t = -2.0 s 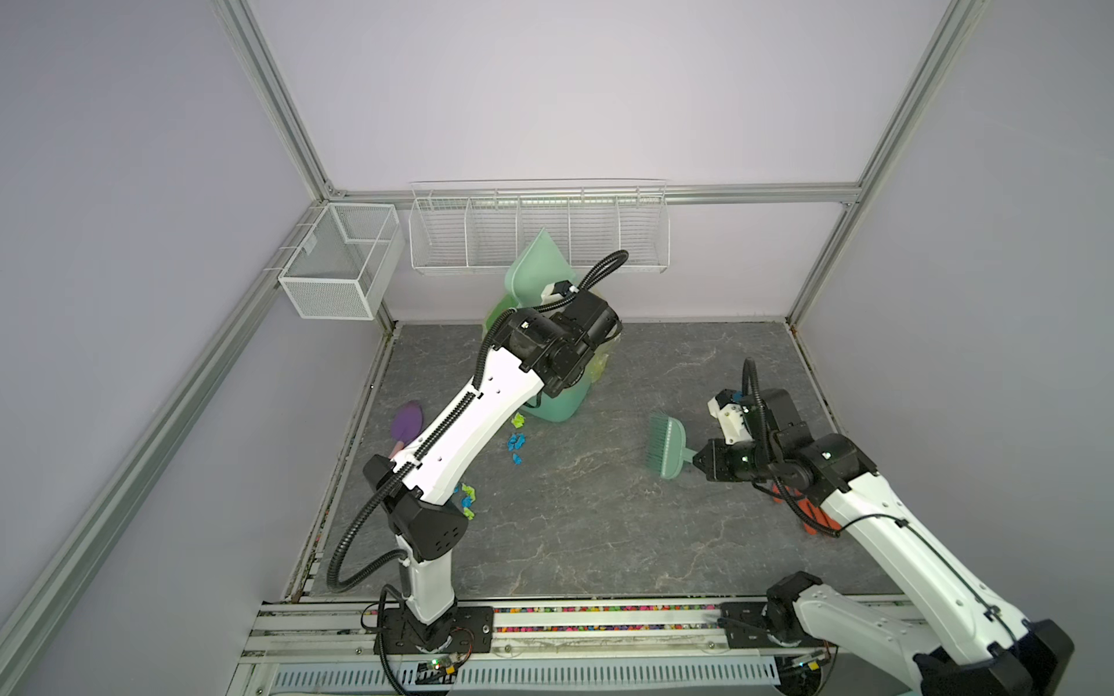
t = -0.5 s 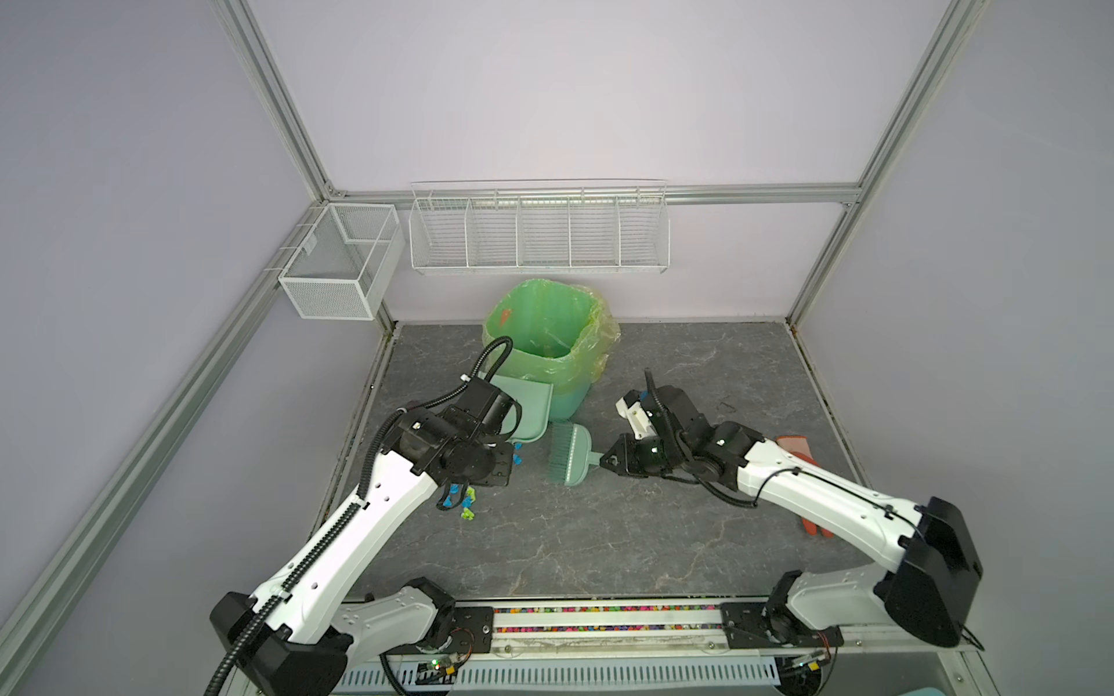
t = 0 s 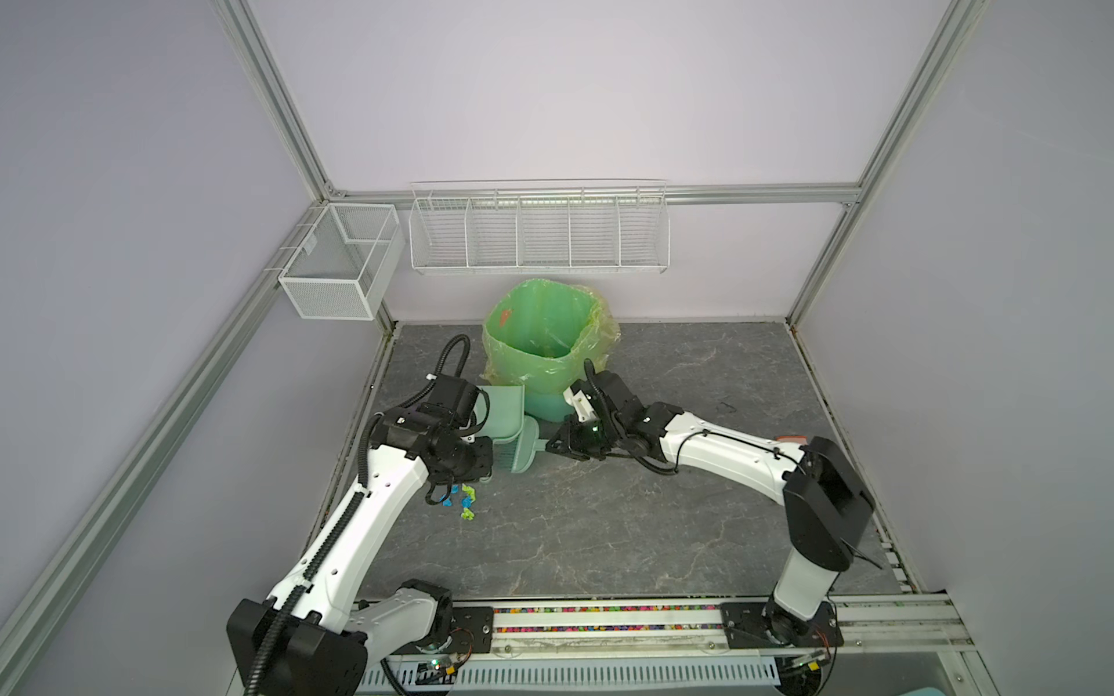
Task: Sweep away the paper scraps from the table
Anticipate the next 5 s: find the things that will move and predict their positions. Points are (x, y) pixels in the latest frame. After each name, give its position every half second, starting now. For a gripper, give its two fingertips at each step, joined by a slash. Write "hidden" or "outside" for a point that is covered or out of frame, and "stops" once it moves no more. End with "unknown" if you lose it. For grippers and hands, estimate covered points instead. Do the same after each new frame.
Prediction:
mint green dustpan: (498, 419) (501, 421) (505, 426) (523, 438) (548, 451) (566, 473) (576, 507) (575, 522) (581, 520) (587, 516) (587, 512)
mint green hand brush: (529, 445) (521, 443) (545, 443) (585, 450) (620, 445) (637, 418) (640, 416) (630, 424) (621, 432) (614, 444) (610, 464)
blue paper scrap: hidden hidden hidden hidden hidden (604, 466) (604, 466) (604, 466) (604, 466) (604, 471) (603, 500)
small blue paper scrap: hidden (517, 459) hidden (564, 478) (596, 490) (594, 489) hidden (594, 489) (594, 489) (594, 492) (598, 509)
left gripper: (480, 456)/(493, 458) (483, 456)/(495, 458) (488, 460)/(500, 462) (505, 470)/(517, 472) (528, 483)/(540, 486) (542, 504)/(554, 508) (548, 534)/(560, 540) (545, 548)/(557, 553) (552, 546)/(564, 552) stops
right gripper: (547, 442)/(547, 451) (536, 438)/(537, 447) (562, 441)/(563, 449) (603, 447)/(603, 455) (637, 439)/(638, 447) (653, 407)/(655, 416) (649, 400)/(654, 407) (634, 408)/(641, 413) (623, 418)/(630, 424) (614, 431)/(621, 437) (617, 450)/(623, 457)

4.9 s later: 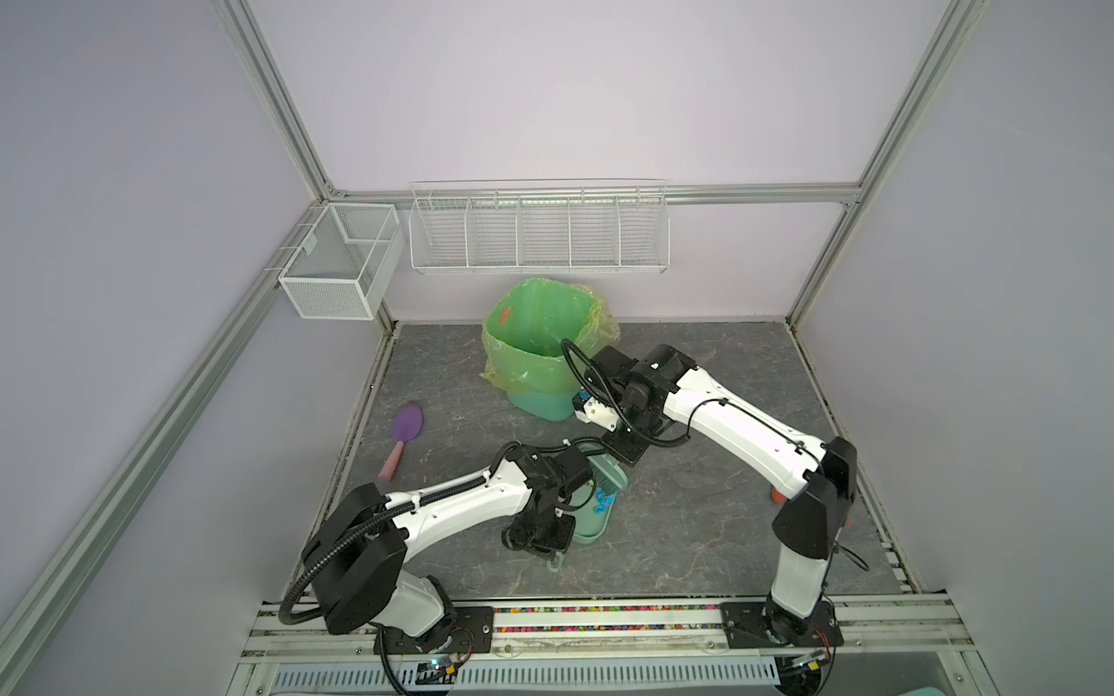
mint green dustpan: (587, 512) (587, 512) (586, 509) (584, 503) (583, 492) (585, 479) (594, 456) (600, 430) (598, 405) (593, 372) (576, 341)
mint green hand brush: (609, 468) (618, 440) (619, 434) (612, 455) (618, 456) (630, 434) (650, 422) (668, 422) (669, 426) stops
green paper scrap: hidden (601, 478) (601, 478) hidden (575, 503) (577, 491) (587, 469) (591, 449) (590, 428) (588, 402) hidden
blue paper scrap: (604, 499) (595, 506) (595, 507) (595, 509) (594, 501) (596, 487) (606, 463) (611, 440) (610, 417) (606, 384) (589, 355)
small blue paper scrap: (599, 508) (595, 515) (593, 516) (589, 518) (585, 510) (588, 496) (598, 473) (603, 450) (602, 427) (599, 394) (581, 364)
left gripper: (557, 539)/(569, 545) (557, 539)/(569, 545) (556, 537)/(568, 542) (554, 530)/(566, 535) (552, 520)/(564, 526) (552, 508)/(564, 513) (559, 485)/(570, 492) (563, 461)/(573, 468) (559, 438)/(570, 445) (555, 405)/(565, 411) (542, 374)/(554, 380)
right gripper: (614, 452)/(621, 459) (634, 432)/(637, 438) (632, 428)/(636, 436) (630, 450)/(632, 459) (637, 454)/(638, 463) (649, 439)/(648, 448) (668, 431)/(666, 440) (683, 433)/(682, 441) (685, 437)/(684, 445) stops

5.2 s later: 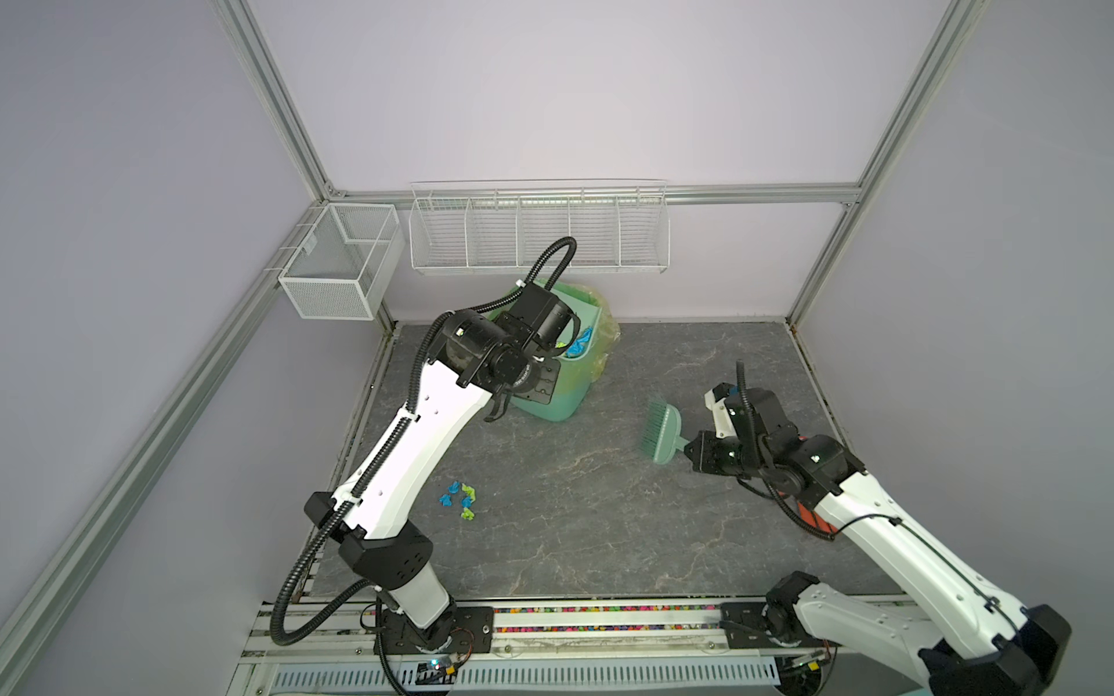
mint green dustpan: (567, 327) (547, 318) (519, 301) (516, 290) (535, 293) (535, 295) (536, 297) (537, 299) (528, 304) (514, 330) (502, 351)
mint green hand brush: (667, 435) (670, 442) (669, 446) (666, 449) (663, 449) (662, 449) (662, 449) (661, 449) (653, 447) (614, 450) (550, 463)
left gripper: (536, 360)/(548, 365) (522, 348)/(533, 353) (522, 331)/(531, 337) (532, 319)/(541, 324) (549, 317)/(559, 321) (550, 319)/(560, 323) (551, 322)/(561, 325) (550, 325)/(560, 329) (533, 343)/(542, 350) (508, 375)/(518, 381) (492, 397)/(503, 401)
right gripper: (686, 445)/(684, 454) (688, 451)/(686, 459) (687, 455)/(685, 464) (683, 458)/(682, 466) (680, 458)/(679, 466) (680, 458)/(678, 466) (679, 458)/(678, 466) (679, 458)/(677, 466) (675, 457)/(673, 465) (641, 458)/(639, 467) (578, 465)/(577, 474)

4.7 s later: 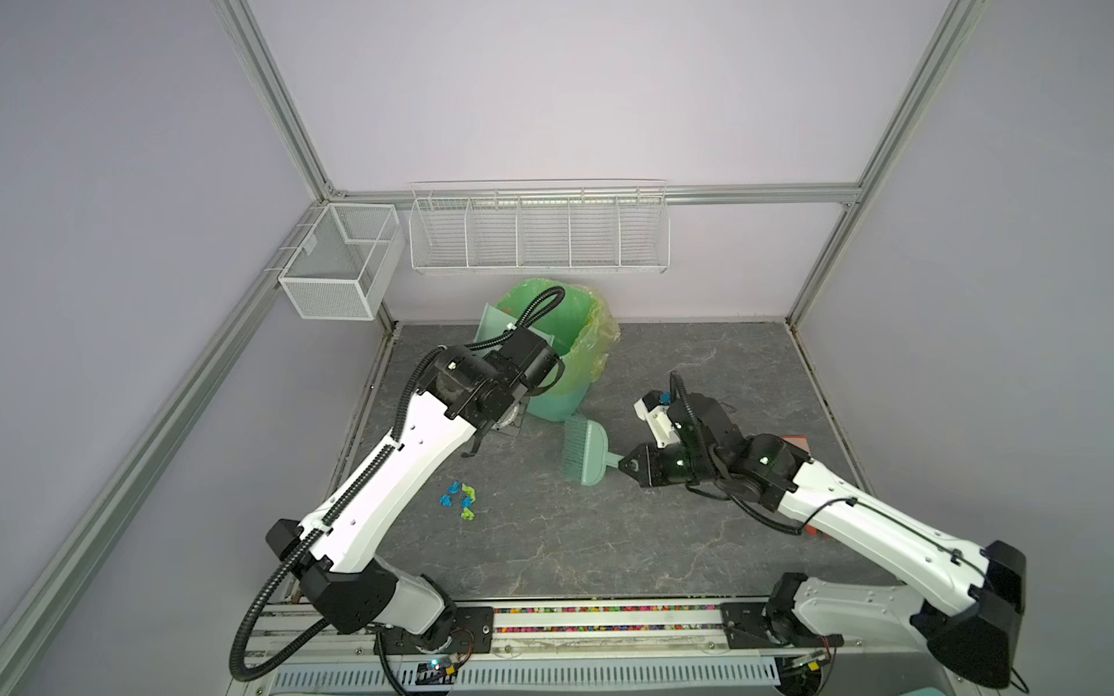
mint green dustpan: (508, 345) (498, 356) (493, 362) (493, 362) (495, 363) (495, 364) (486, 371) (486, 392) (493, 417) (539, 436) (557, 453)
mint green hand brush: (592, 452) (523, 469) (475, 483) (459, 488) (512, 478) (506, 469) (483, 477) (489, 490) (524, 480) (573, 463) (604, 440)
blue and green paper scrap cluster: (461, 499) (461, 499) (461, 499) (462, 501) hidden (515, 492) (515, 492) (515, 492) hidden hidden (592, 473)
left gripper: (498, 390)/(508, 395) (488, 401)/(499, 405) (482, 407)/(494, 411) (482, 407)/(494, 411) (484, 409)/(496, 412) (481, 409)/(493, 412) (475, 415)/(487, 418) (476, 435)/(488, 438) (476, 456)/(488, 459) (513, 470)/(525, 475) (529, 483)/(541, 488)
right gripper: (620, 459)/(618, 468) (550, 470)/(550, 478) (500, 477)/(501, 486) (482, 481)/(484, 490) (533, 474)/(534, 482) (530, 466)/(530, 475) (509, 470)/(511, 479) (516, 480)/(517, 489) (548, 474)/(549, 482) (596, 456)/(596, 465) (625, 434)/(625, 443)

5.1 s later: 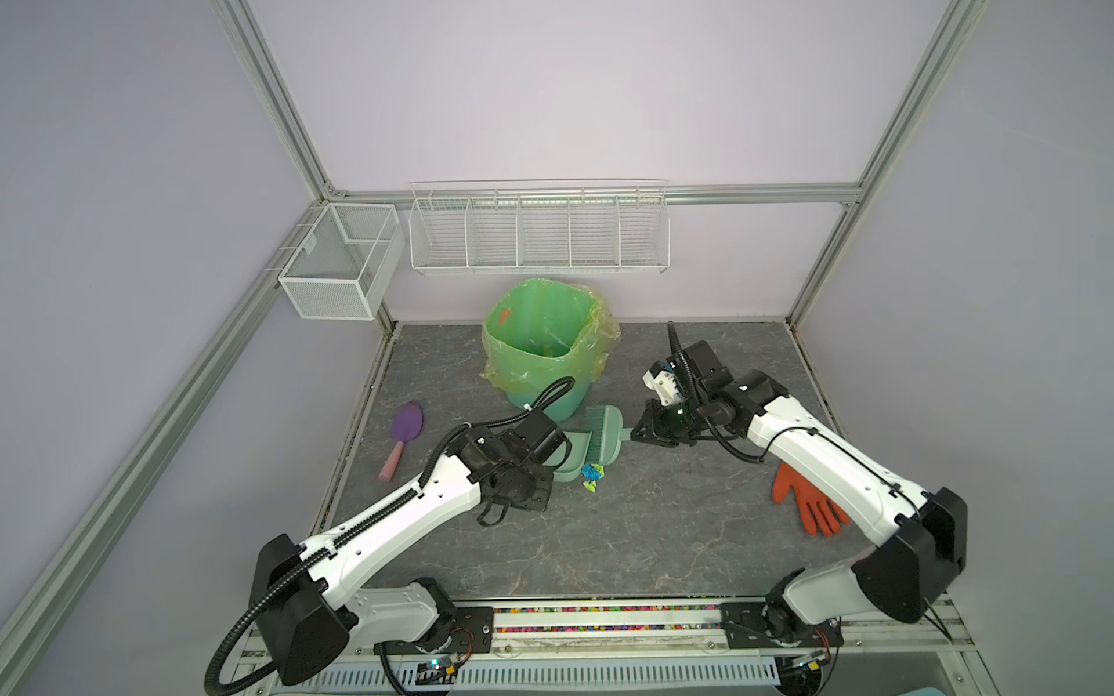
mint green dustpan: (559, 456) (567, 470) (555, 485) (569, 506) (575, 514) (581, 516) (591, 514) (592, 512) (590, 510) (586, 506) (583, 502)
mint green hand brush: (609, 435) (628, 430) (630, 430) (641, 422) (638, 424) (618, 421) (606, 433) (601, 455) (601, 449) (588, 437) (580, 452)
left gripper: (531, 485)/(543, 491) (538, 498)/(550, 503) (524, 515)/(536, 520) (537, 535)/(549, 540) (543, 544)/(555, 549) (552, 546)/(564, 551) (564, 543)/(576, 548) (566, 541)/(578, 546) (564, 540)/(577, 545) (561, 536)/(573, 541) (558, 532)/(570, 538)
right gripper: (630, 430)/(630, 438) (651, 426)/(651, 435) (651, 425)/(651, 433) (657, 414)/(659, 423) (650, 414)/(653, 423) (627, 408)/(633, 415) (613, 419)/(620, 426) (612, 442)/(618, 449) (616, 438)/(621, 445) (601, 424)/(606, 431) (596, 440)/(602, 447)

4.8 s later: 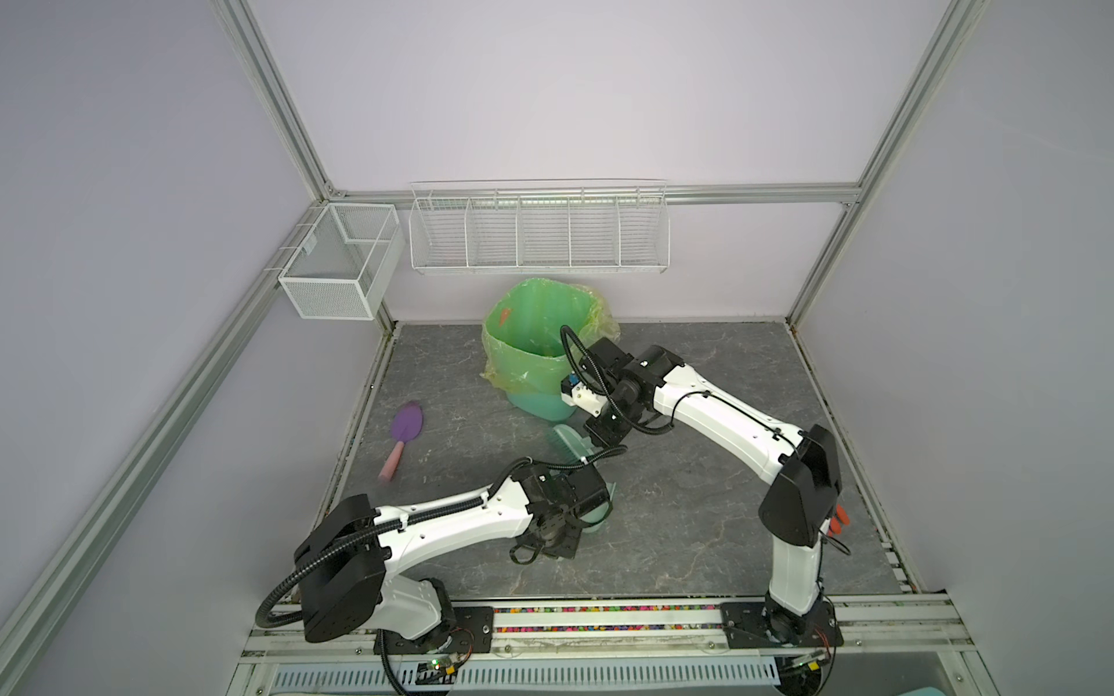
mint green dustpan: (583, 503) (583, 501) (573, 490) (570, 485) (569, 489) (566, 490) (567, 490) (568, 492) (566, 488) (565, 484) (569, 474)
mint green hand brush: (576, 445) (585, 461) (618, 436) (636, 432) stops
right gripper: (590, 432)/(595, 438) (606, 452)/(611, 459) (641, 436)/(642, 444) (658, 435)/(658, 444) stops

